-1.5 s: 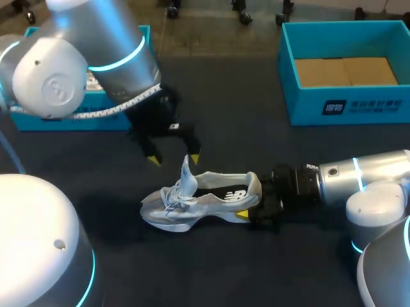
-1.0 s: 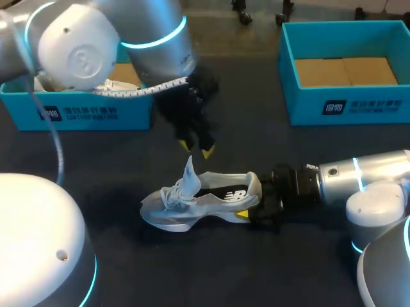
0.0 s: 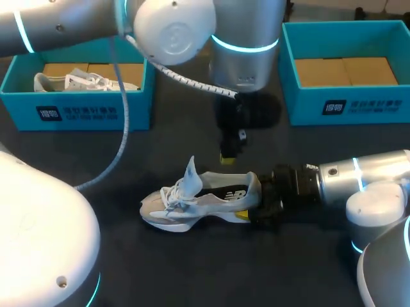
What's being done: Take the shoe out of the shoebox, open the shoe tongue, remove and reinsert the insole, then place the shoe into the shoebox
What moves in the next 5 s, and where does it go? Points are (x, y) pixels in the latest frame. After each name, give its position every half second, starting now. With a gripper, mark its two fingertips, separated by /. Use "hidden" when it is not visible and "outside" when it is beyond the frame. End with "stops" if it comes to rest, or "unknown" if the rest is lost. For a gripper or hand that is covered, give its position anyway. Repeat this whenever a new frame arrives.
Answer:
robot's left gripper: (226, 162)/(226, 162) (227, 180)/(227, 180) (224, 189)/(224, 189) (223, 193)/(223, 194) (224, 199)/(224, 199) (216, 208)/(216, 208) (218, 203)/(216, 213) (217, 198)/(217, 210) (218, 197)/(219, 199) (216, 197)/(216, 198) (212, 185)/(212, 186)

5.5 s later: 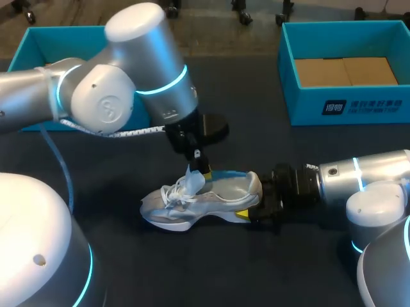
black and blue insole: (204, 189) (210, 187) (213, 187) (214, 189) (214, 191) (215, 191) (215, 191) (216, 192) (216, 192) (217, 190) (227, 180)
robot's left gripper: (208, 177)/(208, 178) (216, 177)/(216, 178) (227, 173)/(229, 186) (225, 174)/(228, 192) (231, 183)/(232, 187) (228, 180)/(233, 197) (229, 181)/(235, 198) (233, 178)/(239, 194) (233, 175)/(239, 190) (234, 179)/(234, 181) (242, 174)/(243, 176)

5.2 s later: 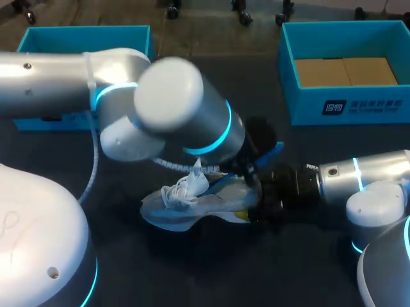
black and blue insole: (232, 175) (249, 159) (250, 157) (263, 142) (270, 134) (259, 124) (244, 112) (230, 101) (220, 91) (212, 94) (204, 97)
robot's left gripper: (252, 167)/(253, 169) (272, 152)/(273, 153) (273, 149)/(274, 150) (300, 127)/(301, 128) (289, 123)/(290, 125) (279, 112)/(280, 113) (262, 102)/(262, 103) (251, 87)/(250, 89) (229, 76)/(229, 78) (212, 81)/(212, 83) (202, 84)/(202, 85)

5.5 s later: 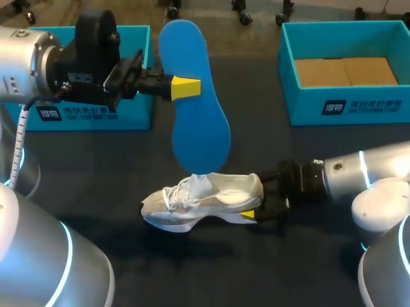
white sneaker: (202, 202) (203, 202) (203, 202) (203, 202) (203, 202) (203, 202) (203, 202) (203, 202) (203, 200) (203, 195) (204, 191)
robot's right gripper: (242, 215)/(243, 186) (254, 209)/(256, 181) (256, 203)/(261, 176) (253, 205)/(259, 175) (249, 204)/(254, 174) (237, 190)/(240, 159) (230, 194)/(230, 165) (229, 193)/(229, 176) (230, 187)/(230, 185) (233, 183)/(234, 182) (239, 183)/(240, 182)

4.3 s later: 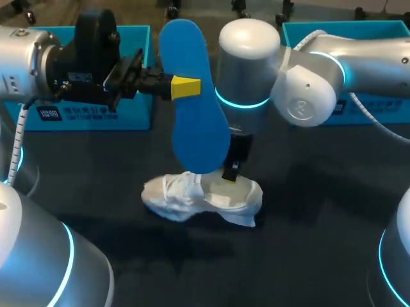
white sneaker: (202, 197) (204, 193) (205, 188) (207, 185) (213, 188) (219, 194) (220, 199) stops
black and blue insole: (195, 100) (195, 100) (195, 100) (195, 100) (195, 100) (195, 100) (195, 100) (195, 100) (195, 100) (192, 67) (195, 49)
robot's left gripper: (201, 84)/(200, 86) (201, 84)/(200, 86) (201, 84)/(200, 86) (201, 84)/(200, 86) (201, 84)/(200, 86) (201, 84)/(200, 86) (201, 84)/(200, 86) (201, 84)/(200, 86) (201, 84)/(200, 86) (198, 59)/(198, 61) (202, 44)/(202, 47)
robot's right gripper: (230, 183)/(231, 182) (243, 184)/(243, 183) (230, 184)/(231, 183) (230, 187)/(232, 186) (232, 198)/(234, 198) (238, 205)/(240, 205) (235, 211)/(241, 212) (230, 195)/(257, 204) (237, 177)/(263, 189) (258, 159)/(277, 173) (265, 145)/(278, 161)

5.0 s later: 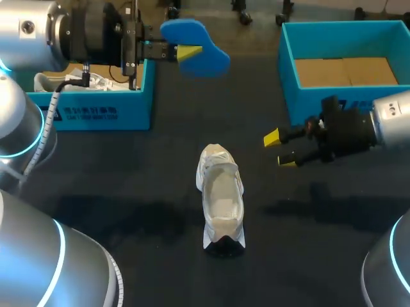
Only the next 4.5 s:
black and blue insole: (195, 49) (197, 51) (208, 68) (210, 77) (212, 89) (217, 102) (223, 111) (229, 116) (231, 116) (232, 116)
robot's left gripper: (202, 44)/(202, 47) (202, 50)/(203, 52) (211, 76)/(212, 78) (212, 90)/(212, 91) (215, 103)/(216, 104) (222, 116)/(222, 117) (231, 125)/(230, 126) (238, 127)/(238, 128) (242, 126)/(241, 127) (242, 126)/(242, 127)
robot's right gripper: (265, 145)/(278, 161) (267, 133)/(277, 150) (275, 122)/(280, 139) (278, 109)/(281, 129) (277, 95)/(281, 119) (269, 89)/(275, 116) (254, 86)/(261, 113) (241, 89)/(247, 112) (240, 99)/(243, 111) (236, 105)/(238, 113)

